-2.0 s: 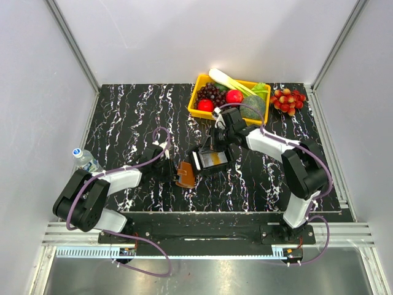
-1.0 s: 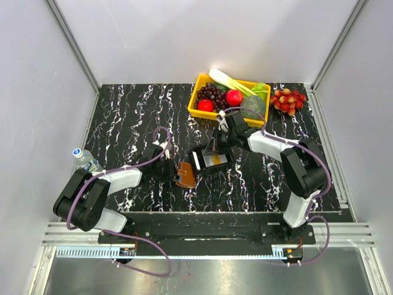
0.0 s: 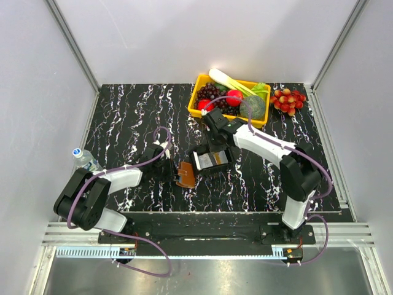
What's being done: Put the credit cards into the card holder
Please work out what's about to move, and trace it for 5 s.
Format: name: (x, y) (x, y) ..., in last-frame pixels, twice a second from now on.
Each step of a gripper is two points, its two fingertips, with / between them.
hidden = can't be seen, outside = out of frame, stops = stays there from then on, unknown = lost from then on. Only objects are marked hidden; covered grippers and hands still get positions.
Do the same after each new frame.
dark credit card: hidden (211, 160) (212, 159) (212, 160) (212, 159) (213, 159) (212, 159) (208, 160) (205, 162) (202, 164) (199, 166)
left gripper: (180, 180)/(179, 175) (180, 180)/(179, 175) (180, 180)/(179, 175) (180, 180)/(179, 175) (180, 180)/(179, 175) (179, 180)/(178, 175) (178, 180)/(177, 175) (177, 181)/(176, 176) (176, 182)/(175, 177) stops
right gripper: (210, 153)/(216, 152) (209, 155)/(216, 154) (215, 151)/(219, 150) (211, 153)/(217, 152) (211, 154)/(218, 152) (213, 152)/(219, 152) (213, 152)/(218, 151) (210, 154)/(214, 153) (206, 156)/(211, 155) (203, 158)/(208, 157) (200, 159)/(204, 159)

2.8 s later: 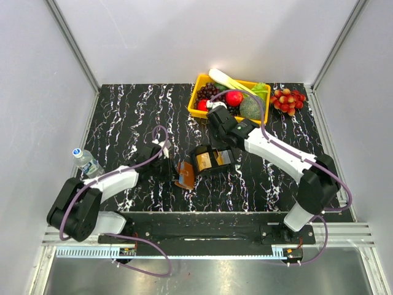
brown leather card holder: (185, 176) (184, 176) (184, 177) (183, 178) (183, 178) (182, 179) (181, 180) (181, 180) stops
dark credit card: (213, 158) (210, 160) (207, 162) (203, 163) (200, 165) (197, 167) (194, 169) (190, 170) (187, 172) (184, 174) (181, 176)
left gripper: (179, 180)/(177, 175) (177, 181)/(176, 175) (176, 182)/(175, 176) (175, 183)/(174, 177) (174, 184)/(173, 178) (172, 185)/(172, 179) (171, 185)/(171, 180) (170, 186)/(169, 180) (168, 187)/(168, 181) stops
right gripper: (214, 151)/(219, 151) (211, 153)/(216, 153) (208, 155)/(212, 154) (204, 157)/(209, 156) (201, 159)/(206, 158) (198, 161)/(202, 160) (194, 162)/(199, 162) (191, 164)/(196, 164) (188, 166)/(192, 166) (184, 168)/(189, 168) (181, 170)/(185, 170)

